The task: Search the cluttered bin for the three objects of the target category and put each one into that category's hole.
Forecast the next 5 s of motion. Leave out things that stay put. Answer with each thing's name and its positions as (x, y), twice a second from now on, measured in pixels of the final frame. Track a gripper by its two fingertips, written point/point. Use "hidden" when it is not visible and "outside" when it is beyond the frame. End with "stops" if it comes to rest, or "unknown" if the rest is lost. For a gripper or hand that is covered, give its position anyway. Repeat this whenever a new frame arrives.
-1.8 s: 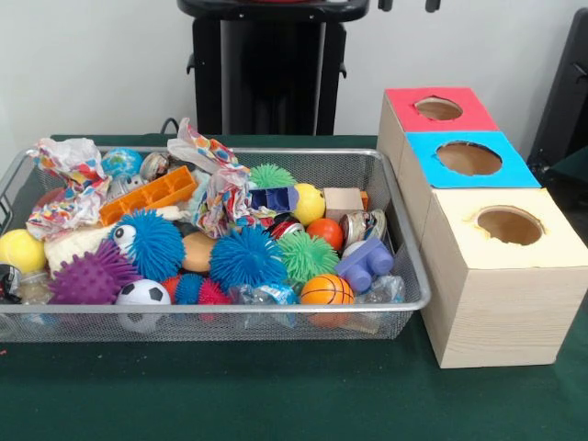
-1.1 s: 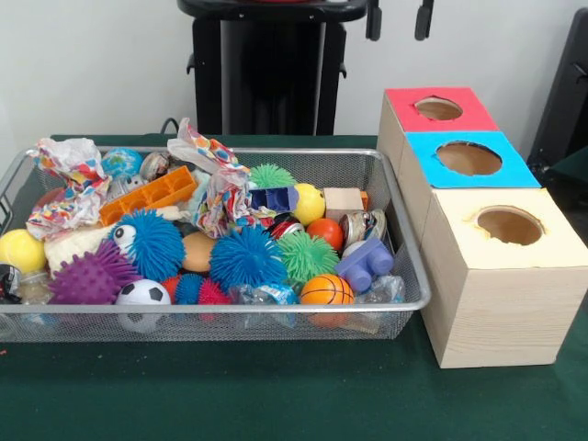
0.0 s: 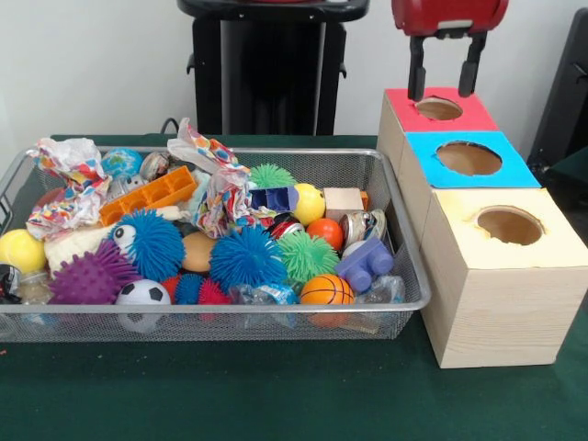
gripper: (456, 99)/(420, 103) (419, 113)/(380, 116) (326, 118)/(285, 119) (272, 125)/(233, 126) (289, 135)/(253, 138) (306, 120)/(272, 123) (317, 134)/(283, 138) (332, 165)/(297, 170) (304, 177)/(268, 182) (248, 155)/(213, 157) (260, 149)/(228, 152)

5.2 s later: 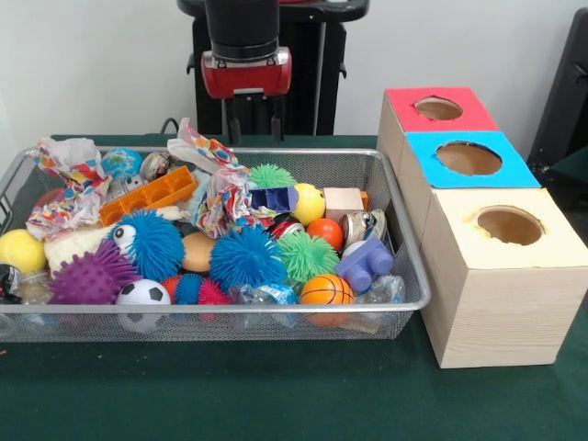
crumpled polka-dot paper: (226, 202) (226, 202) (226, 202) (226, 202) (226, 202) (226, 202) (226, 202) (226, 204) (225, 208) (226, 213) (229, 216)
gripper: (269, 145)/(237, 147) (272, 135)/(242, 137) (279, 138)/(248, 141) (267, 152)/(235, 155) (262, 157)/(230, 159) (262, 157)/(230, 160) (261, 159)/(229, 161) (251, 172)/(217, 173) (247, 190)/(213, 192) (243, 199)/(230, 200) (238, 207)/(238, 207)

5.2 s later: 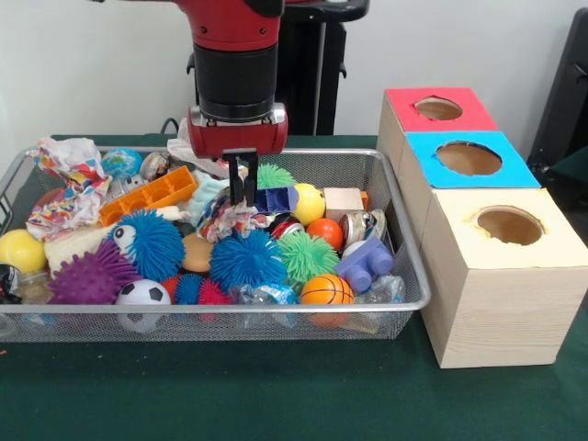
crumpled polka-dot paper: (230, 217) (262, 178) (303, 132) (352, 103) (383, 86) (394, 81) (422, 79) (452, 85) (449, 96) (456, 104) (473, 91)
gripper: (240, 208)/(240, 208) (257, 172)/(257, 172) (313, 105)/(313, 105) (372, 70)/(372, 70) (396, 61)/(396, 61) (401, 62)/(401, 62) (432, 55)/(432, 55) (468, 67)/(468, 67) (460, 86)/(460, 86) (471, 99)/(471, 99) (488, 82)/(488, 82)

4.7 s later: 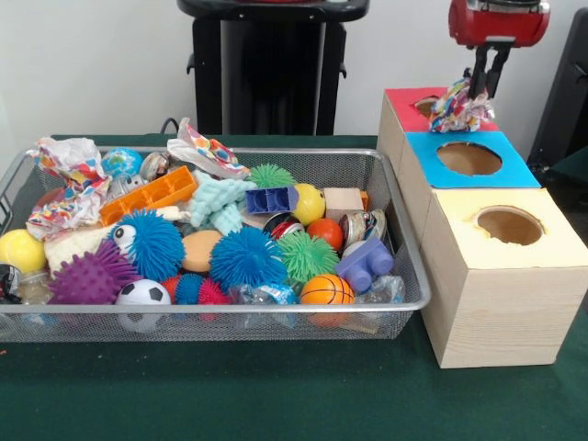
crumpled polka-dot paper: (461, 107) (481, 81) (492, 58) (506, 79) (519, 107) (539, 128) (551, 140) (551, 154) (537, 172) (531, 182) (525, 180)
gripper: (478, 100)/(478, 100) (492, 58)/(492, 58) (508, 36)/(508, 36) (521, 55)/(521, 55) (531, 82)/(531, 82) (556, 105)/(556, 105) (577, 110)/(577, 110) (569, 123)/(569, 123) (552, 145)/(552, 145) (546, 157)/(546, 157) (538, 147)/(538, 147)

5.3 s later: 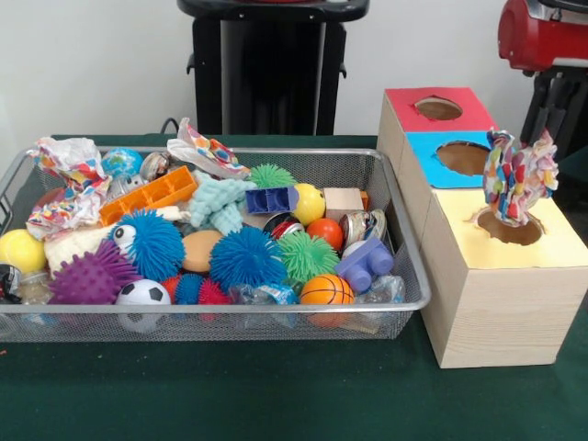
crumpled polka-dot paper: (519, 177) (514, 185) (522, 190) (530, 196) (525, 208) (513, 216) (507, 214) (504, 213) (505, 216) stops
gripper: (533, 147)/(533, 147) (528, 153)/(528, 153) (537, 160)/(537, 160) (545, 164)/(545, 164) (540, 180)/(540, 180) (526, 195)/(526, 195) (513, 195)/(513, 195) (505, 195)/(505, 195) (502, 201)/(502, 201) (498, 218)/(498, 218) (523, 220)/(488, 221)

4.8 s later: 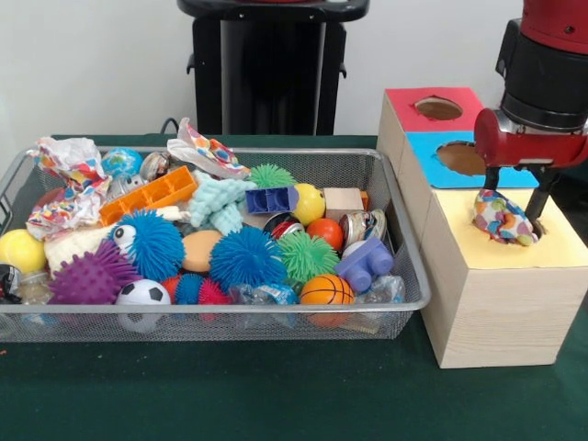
gripper: (521, 220)/(487, 221) (524, 221)/(489, 222) (528, 201)/(492, 202) (547, 102)/(509, 101) (565, 71)/(525, 69) (543, 72)/(543, 72) (544, 72)/(544, 72) (542, 81)/(542, 81) (527, 110)/(527, 110) (515, 141)/(515, 141) (511, 155)/(511, 155)

